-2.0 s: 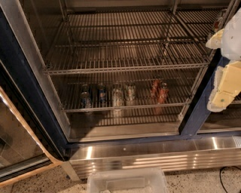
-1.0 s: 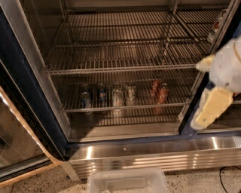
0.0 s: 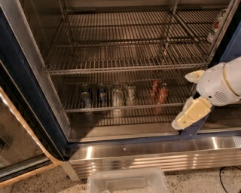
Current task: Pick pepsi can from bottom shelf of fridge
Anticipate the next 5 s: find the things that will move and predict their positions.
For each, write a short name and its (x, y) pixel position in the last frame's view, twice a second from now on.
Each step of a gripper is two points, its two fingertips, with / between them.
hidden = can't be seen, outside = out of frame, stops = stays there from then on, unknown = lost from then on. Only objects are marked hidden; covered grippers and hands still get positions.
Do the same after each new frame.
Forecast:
robot gripper: (174, 126)/(186, 77) (160, 132)/(177, 85) (150, 133)/(169, 87) (141, 131)/(163, 85) (133, 130)/(157, 83) (121, 129)/(148, 84) (114, 126)/(142, 80) (106, 134)/(134, 88) (91, 142)/(122, 98) (85, 143)/(115, 99) (81, 145)/(112, 100)

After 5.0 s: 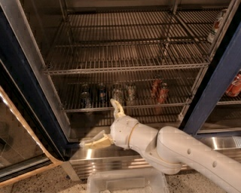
robot gripper: (81, 145)/(112, 100) (65, 158)/(99, 110) (61, 158)/(98, 117) (62, 158)/(99, 119) (61, 161)/(100, 124) (66, 158)/(106, 129) (68, 158)/(108, 133) (69, 153)/(109, 129) (72, 146)/(112, 125) (75, 139)/(115, 120) (82, 124)/(112, 112)

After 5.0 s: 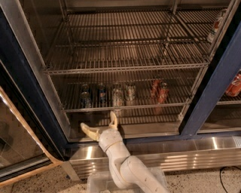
robot gripper: (82, 124)/(112, 112) (90, 118)/(105, 112) (90, 117)/(105, 110) (86, 121)/(111, 111) (81, 130)/(118, 116) (80, 129)/(118, 116) (81, 124)/(118, 113) (82, 119)/(116, 108) (84, 113)/(112, 104) (81, 111)/(109, 101) (79, 109)/(105, 100)

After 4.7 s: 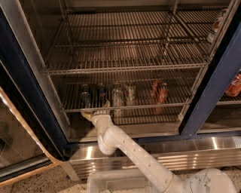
robot gripper: (81, 110)/(108, 100) (78, 109)/(104, 99) (76, 107)/(101, 98) (77, 105)/(98, 98) (78, 103)/(95, 98) (78, 101)/(93, 98) (80, 101)/(96, 98) (80, 102)/(101, 98) (77, 103)/(103, 99) (77, 103)/(103, 98) (80, 101)/(100, 97)

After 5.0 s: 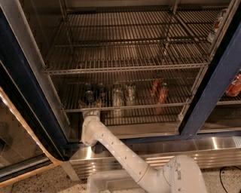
blue pepsi can: (90, 101) (90, 101) (90, 101) (90, 101) (93, 103) (93, 107) (91, 110) (86, 114) (83, 119) (83, 124) (85, 133)
robot gripper: (80, 101)/(100, 97) (82, 100)/(98, 98) (82, 100)/(98, 98) (83, 100)/(98, 98) (85, 103)/(101, 101) (85, 106)/(101, 104) (82, 110)/(99, 108) (77, 114)/(95, 112) (74, 119)/(92, 116) (74, 124)/(92, 121) (75, 133)/(95, 131)

